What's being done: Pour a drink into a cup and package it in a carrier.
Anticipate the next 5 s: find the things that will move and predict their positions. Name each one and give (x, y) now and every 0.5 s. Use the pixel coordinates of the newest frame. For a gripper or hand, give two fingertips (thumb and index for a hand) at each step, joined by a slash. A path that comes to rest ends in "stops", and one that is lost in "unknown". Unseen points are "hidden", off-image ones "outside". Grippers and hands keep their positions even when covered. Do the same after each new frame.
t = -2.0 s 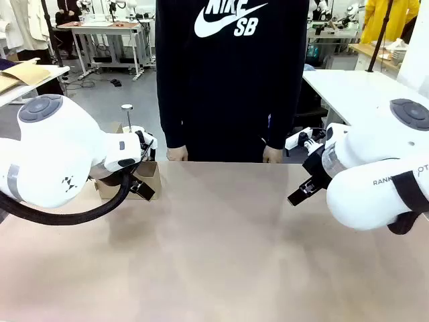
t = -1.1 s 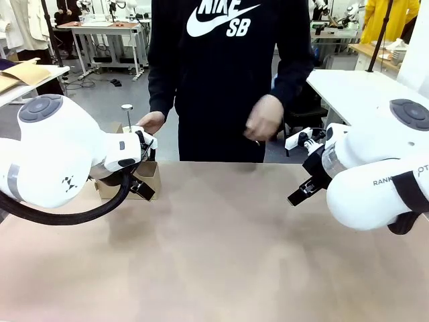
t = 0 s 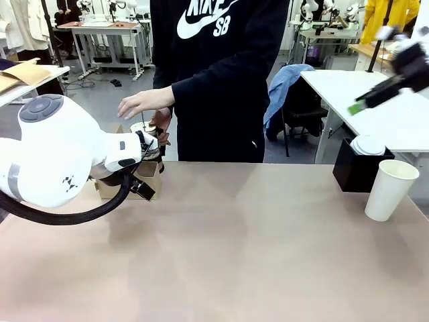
glass French press: (147, 144) (147, 146) (147, 146) (147, 146) (147, 146) (144, 126) (140, 107) (144, 85) (152, 91) (174, 89) (187, 91)
hand on the left: (151, 123)/(160, 135) (153, 124)/(161, 136) (153, 124)/(161, 136) (154, 125)/(161, 136) (155, 126)/(161, 137) (145, 105)/(148, 116) (136, 83)/(135, 94) (139, 59)/(137, 71) (146, 64)/(139, 75) (168, 62)/(163, 74) (179, 63)/(176, 75)
hand on the right: (136, 111)/(119, 115) (136, 122)/(121, 126) (137, 123)/(121, 127) (139, 127)/(123, 131) (141, 129)/(125, 132) (137, 105)/(122, 106) (133, 80)/(119, 79) (139, 54)/(123, 52) (150, 58)/(135, 57) (180, 58)/(166, 54) (193, 61)/(180, 55)
robot's right gripper: (366, 105)/(360, 112) (422, 134)/outside (416, 123)/(424, 137) (428, 131)/outside outside (420, 172)/(428, 189) (416, 174)/(423, 191) (404, 179)/(411, 195) (395, 182)/(403, 198) (392, 186)/(403, 203) (381, 186)/(392, 204)

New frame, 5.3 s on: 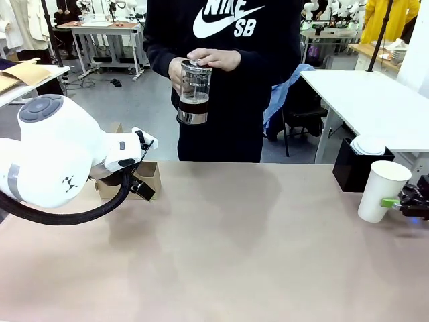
glass French press: (194, 92) (201, 93) (202, 93) (206, 92) (218, 92) (234, 102) (243, 111) (248, 111) (252, 109) (255, 110) (247, 114)
white paper cup: (383, 191) (382, 191) (377, 183) (347, 161) (298, 148) (277, 150) (273, 152) stops
hand on the left: (186, 63)/(184, 76) (192, 64)/(189, 76) (194, 64)/(192, 76) (197, 64)/(195, 77) (210, 65)/(206, 79) (232, 75)/(226, 87) (252, 84)/(244, 93) (261, 84)/(255, 92) (269, 82)/(263, 91) (272, 82)/(266, 91) (260, 85)/(254, 95)
hand on the right: (202, 62)/(188, 56) (208, 63)/(195, 57) (211, 64)/(201, 56) (217, 64)/(207, 55) (226, 60)/(225, 58) (238, 66)/(249, 73) (249, 77)/(266, 89) (258, 83)/(277, 98) (267, 88)/(283, 105) (270, 89)/(286, 107) (261, 90)/(275, 106)
robot's right gripper: (373, 187)/(384, 205) (367, 188)/(376, 203) (366, 185)/(374, 200) (337, 151)/(335, 160) (287, 140)/(279, 148) (267, 148)/(258, 156) stops

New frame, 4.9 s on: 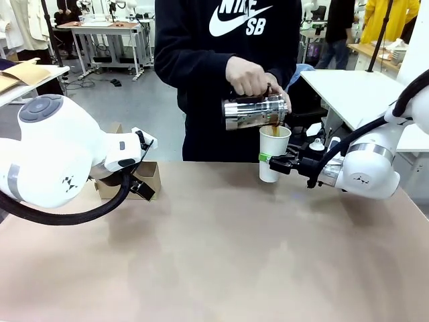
glass French press: (255, 112) (216, 122) (176, 132) (144, 143) (133, 147) stops
white plastic lid: hidden hidden hidden hidden hidden hidden hidden hidden hidden (336, 125) (279, 130)
hand on the left: (270, 82)/(264, 93) (222, 96)/(216, 106) (173, 110)/(168, 120) (143, 122)/(146, 131) (134, 125)/(143, 135) (149, 143)/(150, 152) (171, 161)/(165, 168) (197, 160)/(192, 165) (231, 156)/(231, 161) (250, 148)/(253, 164) (260, 143)/(259, 172)
hand on the right: (270, 88)/(287, 106) (225, 98)/(228, 108) (180, 109)/(170, 110) (145, 119)/(129, 117) (147, 121)/(137, 116) (205, 135)/(204, 134) (287, 138)/(294, 144) (343, 122)/(359, 131) (358, 125)/(377, 133) (325, 119)/(337, 127) (269, 122)/(274, 134)

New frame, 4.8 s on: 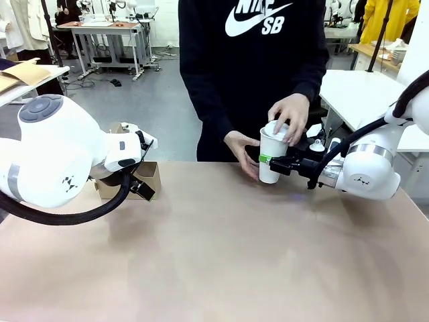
hand on the left: (260, 144)/(259, 172) (261, 143)/(259, 172) (262, 143)/(260, 172) (255, 143)/(254, 171) (220, 143)/(222, 162) (208, 141)/(215, 149) (254, 159)/(253, 179) (262, 156)/(261, 176) (245, 149)/(247, 165) (189, 136)/(195, 145) (143, 129)/(147, 138)
hand on the right: (270, 120)/(276, 133) (267, 125)/(272, 136) (263, 129)/(268, 140) (261, 132)/(268, 141) (267, 125)/(279, 134) (272, 116)/(297, 132) (258, 136)/(279, 142) (257, 131)/(265, 142) (262, 131)/(274, 139) (268, 131)/(278, 139) (261, 144)/(265, 152)

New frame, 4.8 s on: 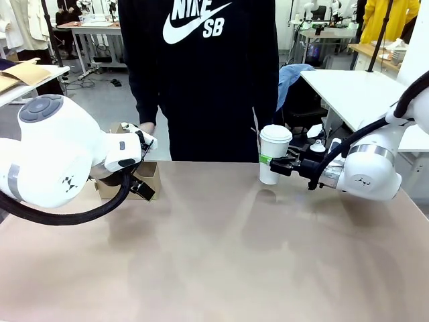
white paper cup: (273, 156) (277, 143) (285, 124) (297, 101) (309, 79) (314, 70) stops
white plastic lid: (276, 134) (280, 119) (289, 96) (303, 69) (316, 42) (321, 31) stops
hand on the right: (261, 144)/(265, 152) outside outside outside (295, 78)/(300, 91) (296, 71)/(301, 83) (298, 64)/(302, 76) outside outside outside outside
robot's left gripper: (153, 200)/(131, 185) (153, 200)/(131, 185) (153, 200)/(132, 185) (153, 200)/(132, 185) (153, 200)/(132, 185) (153, 200)/(132, 185) (150, 186)/(127, 171) (130, 137)/(102, 126) (140, 121)/(110, 115) (141, 131)/(112, 126) (136, 134)/(114, 132)
robot's right gripper: (269, 150)/(260, 158) (270, 144)/(262, 152) (284, 99)/(279, 106) (303, 63)/(300, 68) stops

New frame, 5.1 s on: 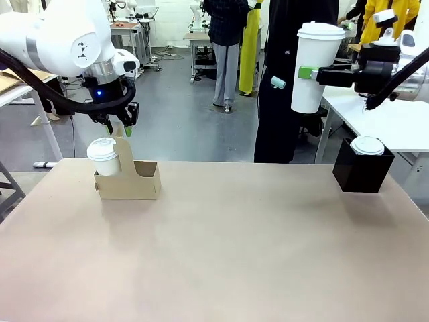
white paper cup: (314, 70) (314, 70) (314, 70) (314, 70) (314, 70) (314, 70) (314, 70) (314, 70) (314, 70) (311, 75) (292, 104)
white plastic lid: (321, 31) (321, 31) (321, 31) (321, 31) (321, 31) (321, 31) (321, 31) (321, 31) (321, 31) (317, 37) (297, 69)
cardboard cup carrier: (127, 172) (126, 172) (126, 172) (125, 168) (137, 169) (170, 191) (202, 212) (216, 222) stops
white lidded paper cup: (108, 165) (107, 164) (107, 164) (105, 160) (114, 160) (146, 183) (179, 206) (194, 218) stops
hand on the left: outside outside outside (310, 115)/(302, 118) (308, 117)/(298, 119) (309, 117)/(299, 119) (310, 117)/(300, 120) (310, 117)/(300, 120) (309, 117)/(299, 120) outside (267, 112)/(258, 112)
robot's left gripper: (131, 135)/(118, 133) (126, 136)/(123, 136) (124, 136)/(124, 136) (123, 132)/(122, 132) (130, 117)/(129, 117) (173, 150)/(172, 150) (210, 177)/(209, 177) (221, 188)/(220, 188) (221, 187)/(221, 187) (232, 181)/(212, 180) (223, 134)/(189, 132)
robot's right gripper: (303, 66)/(300, 70) (303, 66)/(300, 70) (303, 66)/(300, 70) (303, 66)/(300, 70) (303, 66)/(300, 71) (303, 66)/(300, 71) (303, 66)/(300, 71) (303, 66)/(300, 71) (303, 66)/(300, 71) (302, 68)/(300, 73) (278, 99)/(282, 107)

